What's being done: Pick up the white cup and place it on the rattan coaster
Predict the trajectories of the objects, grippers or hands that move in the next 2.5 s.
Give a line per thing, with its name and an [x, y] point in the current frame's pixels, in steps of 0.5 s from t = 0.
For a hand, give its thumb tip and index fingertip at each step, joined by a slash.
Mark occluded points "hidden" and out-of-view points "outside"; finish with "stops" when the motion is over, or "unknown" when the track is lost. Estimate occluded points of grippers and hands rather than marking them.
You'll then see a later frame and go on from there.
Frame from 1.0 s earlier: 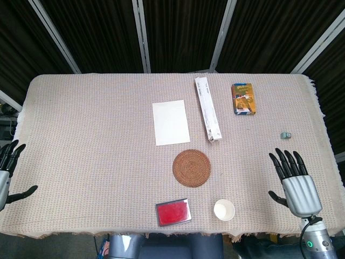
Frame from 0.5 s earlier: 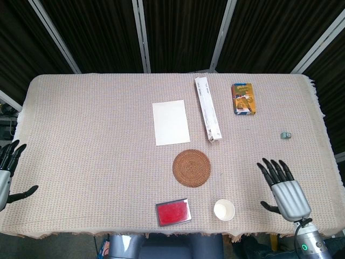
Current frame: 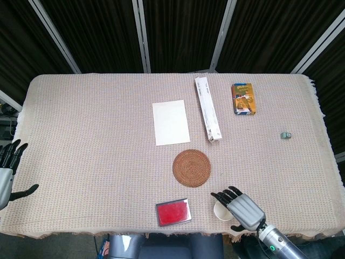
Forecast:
white cup: [224, 210] [221, 207] [212, 184] [208, 167] [195, 165] [194, 165]
left robot hand: [38, 185]/[27, 144] [38, 185]/[26, 143] [35, 182]/[23, 141] [34, 181]/[23, 140] stops
right robot hand: [231, 227]/[211, 193] [217, 215]/[205, 198] [208, 194]/[197, 176] [203, 174]/[194, 156] [190, 174]/[177, 150] [209, 180]/[193, 146]

